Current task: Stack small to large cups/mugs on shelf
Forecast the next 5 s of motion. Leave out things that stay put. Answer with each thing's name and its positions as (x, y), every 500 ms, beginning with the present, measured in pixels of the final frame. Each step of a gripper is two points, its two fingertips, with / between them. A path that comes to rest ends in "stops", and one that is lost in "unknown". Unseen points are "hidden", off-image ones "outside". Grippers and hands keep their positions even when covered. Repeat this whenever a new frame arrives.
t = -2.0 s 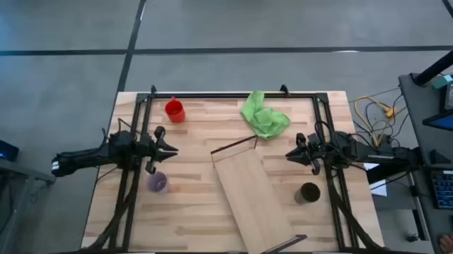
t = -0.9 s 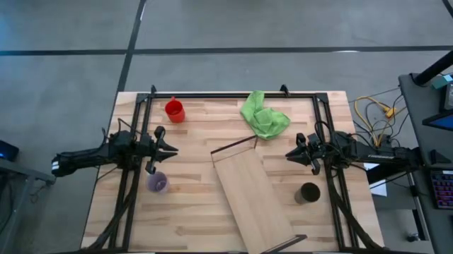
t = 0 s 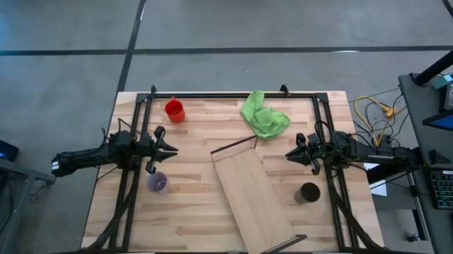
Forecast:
robot's left gripper: (179, 152)/(178, 154) (179, 152)/(178, 154) (179, 152)/(178, 154) (179, 152)/(178, 154) (179, 152)/(178, 154) (179, 152)/(178, 154) (179, 151)/(178, 154) (177, 147)/(177, 149) (181, 129)/(180, 131) (178, 111)/(177, 113) (194, 117)/(193, 119)
robot's right gripper: (287, 158)/(286, 156) (287, 158)/(286, 156) (287, 158)/(286, 156) (287, 158)/(286, 156) (287, 158)/(286, 156) (286, 157)/(285, 155) (285, 153)/(285, 150) (298, 141)/(297, 138) (334, 112)/(332, 108) (359, 97)/(356, 93) (332, 113)/(330, 109)

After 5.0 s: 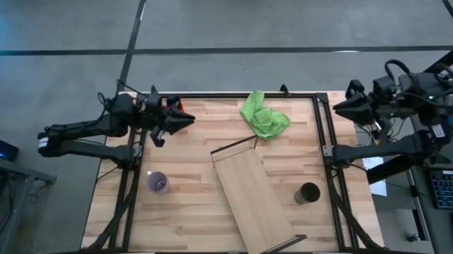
black cup: (307, 193) (307, 193) (307, 193) (307, 193) (307, 193) (307, 193) (307, 193) (300, 191) (289, 189) (284, 192) (278, 208)
robot's left gripper: (194, 117)/(193, 119) (191, 116)/(190, 118) (191, 116)/(190, 118) (195, 118)/(194, 120) (198, 119)/(198, 121) (201, 120)/(201, 122) stops
robot's right gripper: (332, 113)/(330, 109) (319, 126)/(317, 122) (306, 144)/(305, 138) (319, 166)/(320, 161) (314, 179)/(315, 175) (314, 184)/(315, 181) (314, 186)/(316, 182) (310, 183)/(310, 183) (296, 175)/(296, 175) (291, 179)/(291, 179) (283, 194)/(283, 194)

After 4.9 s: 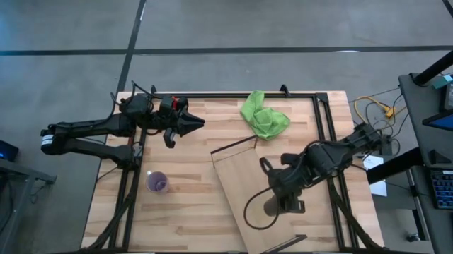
black cup: (278, 205) (275, 221) (274, 226) (273, 230) stops
robot's left gripper: (204, 120)/(203, 122) (204, 121)/(204, 123) (204, 121)/(204, 123) (205, 121)/(204, 123) (205, 121)/(204, 123) (205, 121)/(204, 123) (205, 121)/(204, 123) (204, 116)/(204, 118) (190, 126)/(191, 128) (171, 125)/(172, 127) (169, 135)/(170, 137)
robot's right gripper: (284, 191)/(284, 191) (281, 207)/(281, 207) (276, 213)/(276, 213) (276, 218)/(276, 218) (274, 219)/(274, 219) (274, 220)/(274, 218) (275, 223)/(274, 219) (270, 219)/(269, 214) (267, 197)/(267, 193) (261, 183)/(261, 179) (258, 177)/(259, 173)

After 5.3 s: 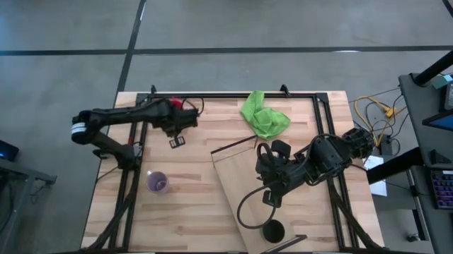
purple mug: (157, 182) (157, 182) (157, 182) (157, 182) (157, 182) (157, 182) (157, 182) (159, 182) (166, 183) (183, 182) (203, 183)
robot's left gripper: (174, 125)/(175, 127) (175, 116)/(176, 118) (180, 112)/(181, 114) (165, 135)/(166, 137) (155, 156)/(156, 158) (153, 174)/(154, 176) (161, 171)/(161, 173) (162, 172)/(163, 174) (166, 174)/(166, 174) (181, 173)/(181, 173) (199, 173)/(199, 173)

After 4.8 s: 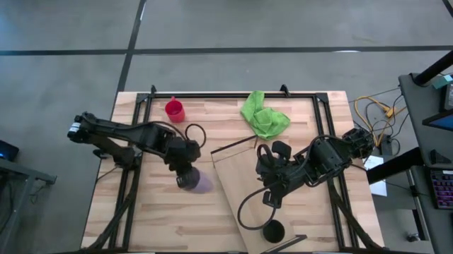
purple mug: (196, 181) (213, 187) (230, 193) (247, 199) (246, 200) (245, 201) (245, 201) (244, 203) (246, 203) (248, 202) (251, 201)
robot's left gripper: (192, 171)/(192, 172) (214, 179)/(214, 179) (238, 185)/(238, 185) (245, 188)/(245, 188) (245, 189)/(245, 189) (245, 190)/(245, 190) (242, 190)/(242, 190) (242, 191)/(242, 191) (246, 193)/(246, 193) stops
robot's right gripper: (259, 178)/(259, 174) (258, 173)/(259, 169) (263, 165)/(264, 161) (267, 161)/(268, 157) (267, 161)/(268, 157) (267, 161)/(268, 157) (269, 170)/(270, 166) (277, 190)/(278, 188) (265, 200)/(266, 198) (265, 198)/(267, 196) (263, 202)/(265, 200)

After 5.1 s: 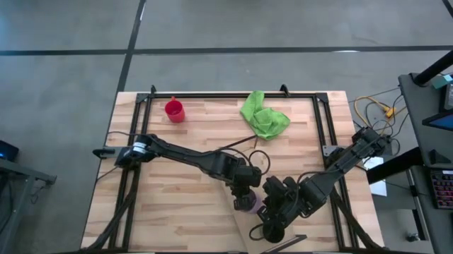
robot's left gripper: (249, 191)/(249, 191) (248, 191)/(248, 191) (248, 192)/(248, 193) (248, 192)/(248, 193) (248, 192)/(248, 193) (248, 191)/(249, 194) (250, 192)/(251, 195) (254, 191)/(255, 194) (256, 191)/(257, 194) (254, 183)/(255, 186) (218, 138)/(218, 141)
robot's right gripper: (263, 201)/(265, 200) (263, 201)/(265, 200) (261, 202)/(263, 201) (260, 203)/(261, 201) (260, 203)/(261, 201) (260, 203)/(261, 201) (261, 202)/(262, 200) (266, 199)/(267, 197) (274, 193)/(276, 191) (279, 186)/(280, 184) (282, 179)/(284, 178)

